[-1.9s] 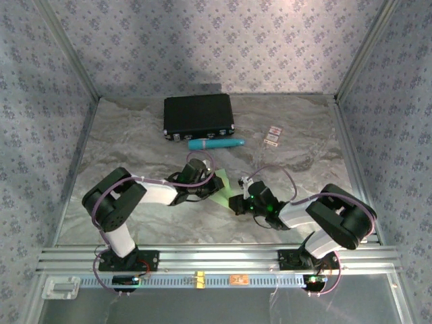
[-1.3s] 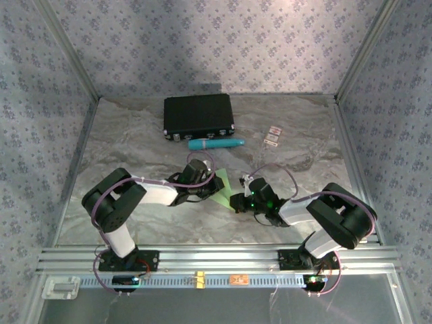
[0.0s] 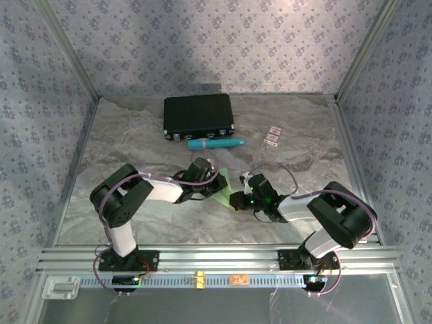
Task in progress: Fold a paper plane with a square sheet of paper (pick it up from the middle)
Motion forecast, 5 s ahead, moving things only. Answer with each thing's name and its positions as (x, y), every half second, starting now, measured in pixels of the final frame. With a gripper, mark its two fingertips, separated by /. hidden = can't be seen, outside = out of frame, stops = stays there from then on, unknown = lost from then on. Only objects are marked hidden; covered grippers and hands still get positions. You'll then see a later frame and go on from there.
robot's right gripper: (229, 200)/(230, 200) (229, 200)/(230, 200) (228, 200)/(230, 200) (230, 206)/(232, 206) (232, 208)/(233, 208) (233, 212)/(234, 212) (237, 205)/(242, 206) (237, 202)/(242, 203) (230, 199)/(234, 200) (231, 204)/(232, 204) (232, 209)/(232, 209)

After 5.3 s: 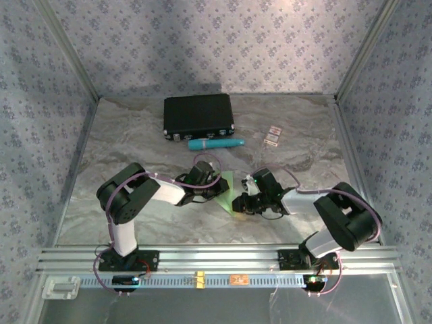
robot's right gripper: (231, 209)/(233, 209) (229, 200)/(232, 201) (230, 204)/(230, 204) (230, 208)/(231, 208) (232, 211)/(232, 211) (233, 212)/(235, 213) (234, 202)/(236, 203) (227, 202)/(227, 202) (228, 206)/(228, 206) (230, 210)/(230, 210) (232, 216)/(233, 216)

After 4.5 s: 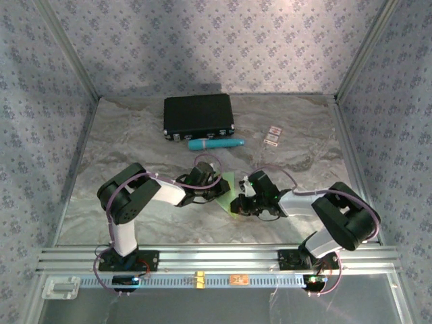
robot's right gripper: (230, 210)/(230, 210) (232, 216)/(233, 216) (233, 217)/(234, 217) (240, 222)/(240, 222) (231, 202)/(231, 202) (228, 202)/(228, 202) (232, 204)/(232, 205) stops

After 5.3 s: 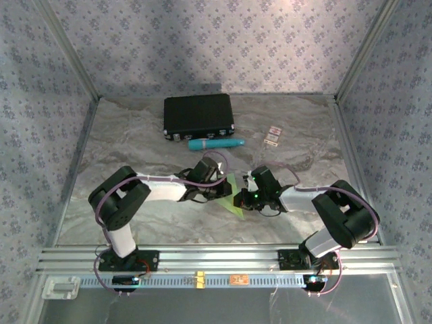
robot's left gripper: (232, 192)/(232, 192) (229, 193)/(229, 193) (222, 181)/(222, 181) (218, 177)/(218, 177) (211, 171)/(212, 170) (225, 177)/(225, 177) (225, 185)/(226, 185) stops
robot's right gripper: (233, 204)/(233, 204) (233, 204)/(233, 204) (233, 204)/(233, 204) (233, 204)/(234, 204) (233, 204)/(233, 204) (233, 204)/(233, 204) (231, 198)/(231, 198) (229, 201)/(229, 201) (237, 210)/(237, 210) (234, 202)/(234, 202) (239, 212)/(240, 212)

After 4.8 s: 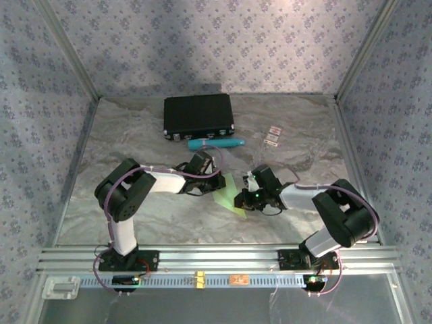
light green folded paper: (227, 193) (227, 193) (227, 193) (227, 192) (227, 192) (227, 192) (227, 192) (242, 172) (242, 176) (237, 186) (239, 189)
robot's left gripper: (225, 185)/(225, 185) (225, 185)/(225, 185) (224, 185)/(224, 185) (224, 184)/(224, 184) (224, 184)/(224, 184) (224, 184)/(224, 184) (223, 184)/(225, 183) (209, 173)/(220, 168) (180, 174)/(194, 167) (169, 176)/(183, 168) (183, 181)/(193, 176)
robot's right gripper: (234, 206)/(234, 206) (243, 215)/(246, 215) (244, 213)/(250, 217) (243, 214)/(249, 218) (243, 214)/(248, 218) (239, 206)/(244, 210) (241, 207)/(241, 208) (253, 191)/(253, 191) (269, 186)/(270, 186) (234, 207)/(240, 202) (240, 197)/(242, 197)

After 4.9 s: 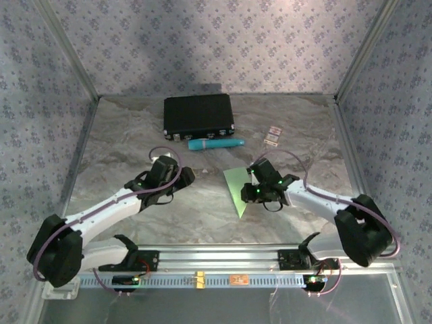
robot's left gripper: (180, 180)/(191, 174) (198, 182)/(204, 179) (224, 176)/(228, 175) (235, 181)/(237, 180) (234, 186)/(235, 185) stops
robot's right gripper: (243, 196)/(245, 196) (236, 200)/(237, 200) (233, 195)/(236, 197) (254, 193)/(258, 196) (248, 199)/(253, 203) (245, 198)/(250, 202) (247, 198)/(252, 202) (245, 198)/(249, 203) (244, 197)/(249, 202) (241, 185)/(247, 189) (241, 181)/(247, 185)

